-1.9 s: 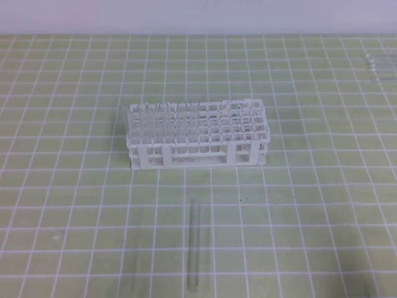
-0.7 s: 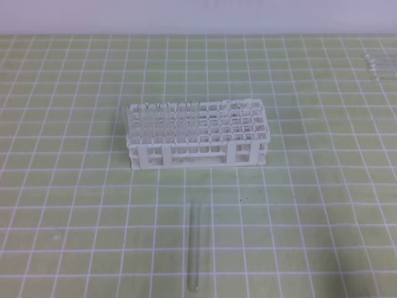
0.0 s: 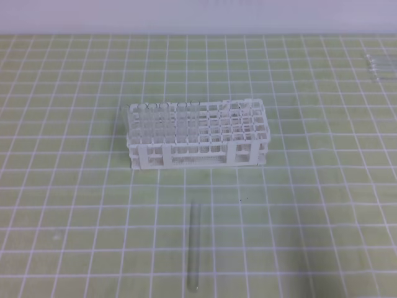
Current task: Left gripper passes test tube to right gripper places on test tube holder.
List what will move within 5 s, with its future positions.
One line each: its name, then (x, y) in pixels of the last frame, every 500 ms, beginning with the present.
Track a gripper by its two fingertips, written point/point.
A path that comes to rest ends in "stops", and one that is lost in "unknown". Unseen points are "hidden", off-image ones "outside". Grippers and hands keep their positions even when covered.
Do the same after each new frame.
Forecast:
left gripper: outside outside outside (107, 247)/(138, 243) (160, 238)/(194, 241) (170, 237)/(204, 248) (172, 244)/(206, 254) (176, 252)/(208, 260) (177, 260)/(207, 269) (182, 264)/(204, 273) (183, 264)/(197, 271)

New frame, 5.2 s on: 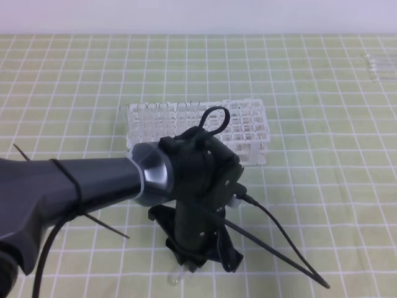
clear glass test tube: (199, 246) (203, 201) (162, 169) (119, 145) (115, 140) (111, 136) (112, 134) (116, 133) (114, 129) (114, 129) (117, 130)
left gripper: (182, 264)/(192, 271) (192, 206)/(202, 211) (157, 178)/(169, 184) (119, 160)/(134, 168) (113, 152)/(129, 160) (108, 144)/(124, 152) (109, 140)/(126, 149) (113, 138)/(129, 147) (112, 134)/(127, 144) (112, 135)/(128, 144) (114, 137)/(130, 147)
right gripper: outside outside outside (345, 125)/(350, 111) (278, 112)/(292, 97) (211, 100)/(233, 82) (158, 95)/(190, 73) (108, 92)/(151, 64) (87, 92)/(130, 64) (73, 88)/(117, 62) (69, 82)/(114, 58)

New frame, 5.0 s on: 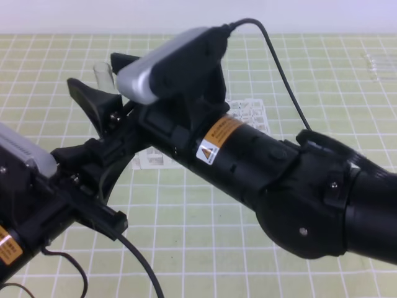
clear glass test tube: (117, 130) (118, 130) (120, 127) (129, 129) (148, 143) (168, 156) (173, 155) (217, 113) (231, 102) (230, 91) (228, 80)
left gripper: (114, 137)/(130, 147) (114, 137)/(130, 148) (114, 138)/(133, 152) (113, 138)/(136, 158) outside outside (34, 263)/(45, 273) stops
right gripper: (69, 82)/(114, 58) (77, 88)/(105, 71) (84, 86)/(99, 77) (94, 89)/(109, 80) (116, 104)/(130, 94) (138, 119)/(151, 108) (142, 118)/(156, 108) (192, 73)/(206, 65) (207, 63)/(220, 57) (208, 53)/(221, 47) (209, 43)/(222, 38)

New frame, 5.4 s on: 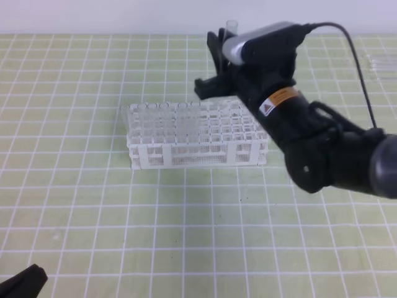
clear glass test tube: (226, 71) (215, 93) (209, 103) (208, 106) (207, 109) (207, 114) (206, 124) (205, 128) stops
right gripper: (210, 35)/(223, 30) (200, 60)/(212, 55) (194, 72)/(206, 68) (193, 76)/(204, 72) (193, 79)/(204, 75) (191, 82)/(204, 77) (187, 84)/(202, 77) (187, 65)/(205, 56) (242, 46)/(253, 37) (299, 84)/(308, 74) (335, 112)/(342, 100)

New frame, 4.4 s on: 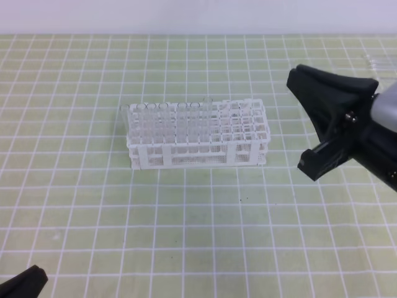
left gripper: (35, 266)/(47, 276) (35, 266)/(47, 276) (35, 266)/(47, 277) (35, 266)/(47, 277) (30, 261)/(42, 271) (25, 256)/(37, 265) (22, 253)/(34, 262) outside outside outside (1, 261)/(9, 268)
right gripper: (290, 77)/(300, 67) (335, 112)/(342, 100) outside outside outside outside outside outside outside outside outside

